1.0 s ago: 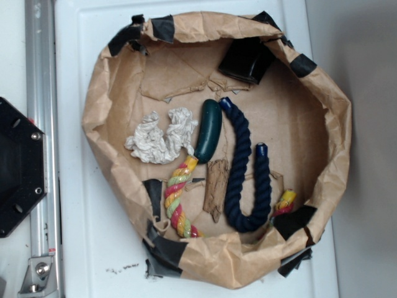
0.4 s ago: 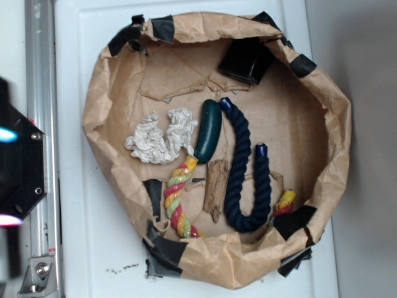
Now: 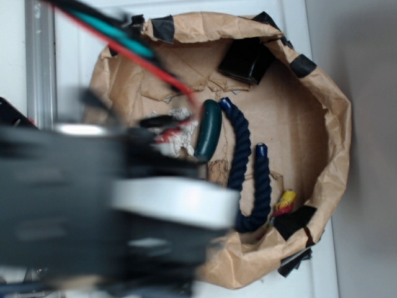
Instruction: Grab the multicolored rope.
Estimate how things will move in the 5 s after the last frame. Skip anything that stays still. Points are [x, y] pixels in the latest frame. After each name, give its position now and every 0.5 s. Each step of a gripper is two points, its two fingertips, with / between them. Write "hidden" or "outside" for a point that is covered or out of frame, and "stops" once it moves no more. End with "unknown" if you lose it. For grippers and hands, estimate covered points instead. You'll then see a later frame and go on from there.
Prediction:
robot's right gripper: [158, 161]/[170, 248] [210, 117]/[224, 184] [201, 137]/[211, 198] [204, 184]/[210, 242] [201, 188]/[206, 246] [194, 196]/[189, 253] [165, 202]/[156, 261] [178, 206]/[166, 261] [190, 202]/[181, 257] [169, 138]/[193, 191] [135, 158]/[166, 206]

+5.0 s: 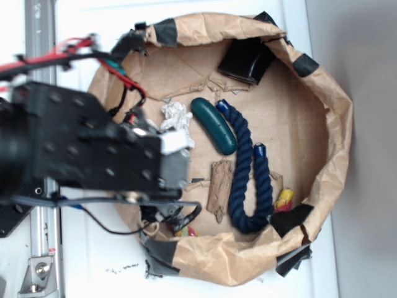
multicolored rope: [209, 215] [209, 215] [209, 215] [208, 216] [208, 217] [208, 217] [208, 217] [208, 217] [208, 217] [208, 217] [218, 215]
crumpled white paper: [161, 132] [166, 128] [167, 126] [174, 124] [175, 123] [175, 122] hidden [175, 122] [175, 122] [175, 122] hidden
robot's right gripper: [135, 158]/[166, 206] [147, 170]/[177, 220] [155, 172]/[189, 217] [173, 187]/[199, 225] [206, 164]/[221, 189] [232, 134]/[242, 153] [168, 153]/[201, 188] [158, 172]/[202, 206] [168, 199]/[199, 227] [172, 199]/[197, 228] [197, 184]/[212, 205]

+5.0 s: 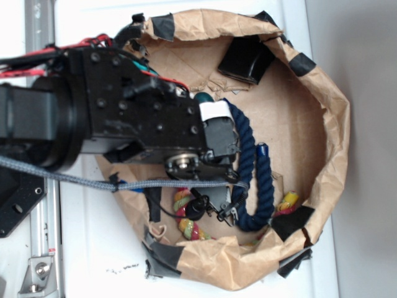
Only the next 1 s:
multicolored rope: [218, 215] [206, 210] [181, 165]
robot's right gripper: [197, 184]/[212, 205] [187, 183]/[200, 208] [218, 130]/[225, 167]

